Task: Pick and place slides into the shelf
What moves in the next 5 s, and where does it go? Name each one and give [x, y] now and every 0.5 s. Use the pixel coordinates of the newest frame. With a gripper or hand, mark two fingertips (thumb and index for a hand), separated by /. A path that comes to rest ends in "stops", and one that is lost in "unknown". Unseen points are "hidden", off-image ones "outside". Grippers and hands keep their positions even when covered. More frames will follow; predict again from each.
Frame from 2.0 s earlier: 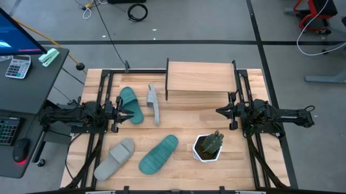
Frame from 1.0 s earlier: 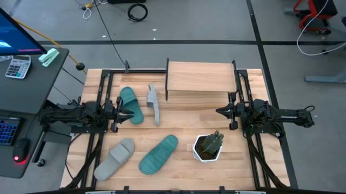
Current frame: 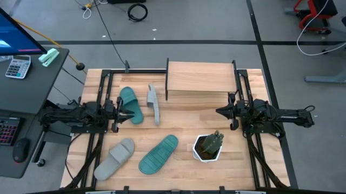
robot's left gripper: [135, 113]/[134, 116] [135, 112]/[134, 115] [135, 112]/[135, 115] [135, 109]/[135, 113] [134, 105]/[134, 110] [133, 100]/[134, 105] [139, 100]/[141, 106] [142, 104]/[143, 109] [134, 97]/[137, 101] [126, 97]/[130, 101] [124, 95]/[131, 101]
robot's right gripper: [216, 111]/[216, 110] [216, 111]/[216, 110] [216, 111]/[216, 110] [216, 111]/[216, 110] [221, 103]/[221, 102] [217, 99]/[217, 98] [213, 94]/[213, 93] [210, 94]/[210, 93] stops

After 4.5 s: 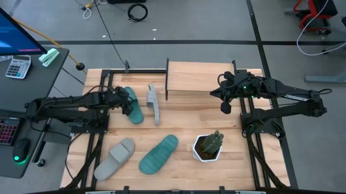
teal slide sandal: [131, 105] [132, 105] [132, 105] [133, 102] [135, 98] [149, 81] [167, 74] [173, 71] [177, 67] [178, 64] [175, 62]
robot's left gripper: [126, 97]/[130, 101] [124, 95]/[131, 101] [124, 97]/[131, 104] [130, 98]/[131, 99] [131, 88]/[131, 88] [146, 68]/[147, 69] [165, 60]/[165, 61] [174, 63]/[174, 63] [179, 60]/[179, 60] [172, 46]/[173, 46] [171, 42]/[171, 42]

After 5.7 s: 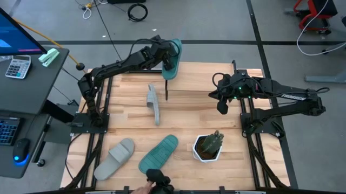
teal slide sandal: [172, 59] [174, 62] [175, 65] stops
hand on the left: [152, 187]/[151, 181] [155, 187]/[154, 181] [158, 187]/[157, 181] [160, 187]/[159, 180] [159, 186]/[158, 180] [159, 186]/[158, 180] [159, 185]/[157, 179] [159, 185]/[156, 179] [159, 186]/[155, 179] [159, 190]/[155, 182] [159, 192]/[155, 183]
robot's left gripper: [169, 49]/[169, 49] [174, 54]/[174, 54] [174, 55]/[174, 56] [174, 57]/[174, 57] [173, 57]/[173, 57] [173, 56]/[173, 56] [172, 55]/[173, 57] [172, 55]/[173, 58] [172, 54]/[174, 60] [173, 55]/[176, 62] [171, 52]/[174, 59]

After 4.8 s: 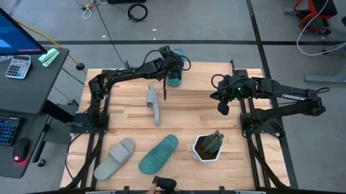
robot's left gripper: [172, 54]/[175, 61] [162, 63]/[165, 70] [149, 98]/[151, 105] [142, 114]/[144, 120] [143, 127]/[145, 132] [141, 141]/[143, 144] [140, 147]/[145, 153] [146, 160]/[151, 166] [143, 163]/[149, 169] [147, 164]/[150, 169] [150, 164]/[151, 165]
robot's right gripper: [210, 97]/[210, 96] [212, 98]/[213, 97] [217, 102]/[217, 101] [221, 103]/[222, 102] [225, 103]/[225, 102] [225, 103]/[226, 102] [227, 106]/[228, 105] [228, 111]/[228, 110] stops

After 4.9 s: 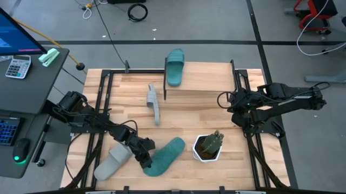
teal slide sandal: [163, 157] [162, 144] [162, 115] [165, 97] [174, 93] [183, 89] [193, 87] [198, 83] [200, 77] [200, 71] [199, 64]
robot's left gripper: [150, 165]/[151, 166] [150, 155]/[150, 157] [150, 128]/[150, 130] [157, 102]/[158, 104] [162, 89]/[163, 91] [171, 82]/[172, 84] [185, 75]/[185, 77] [187, 69]/[188, 74] [179, 60]/[183, 69] [181, 74]/[182, 82] [182, 91]/[181, 99]
robot's right gripper: [228, 111]/[228, 110] [228, 111]/[228, 110] [227, 110]/[227, 109] [219, 102]/[219, 100] [212, 102]/[212, 100] [202, 107]/[201, 98] [200, 106]/[200, 95] [199, 100]/[199, 97] [198, 93]/[198, 89] [198, 80]/[199, 77] [202, 68]/[203, 64]

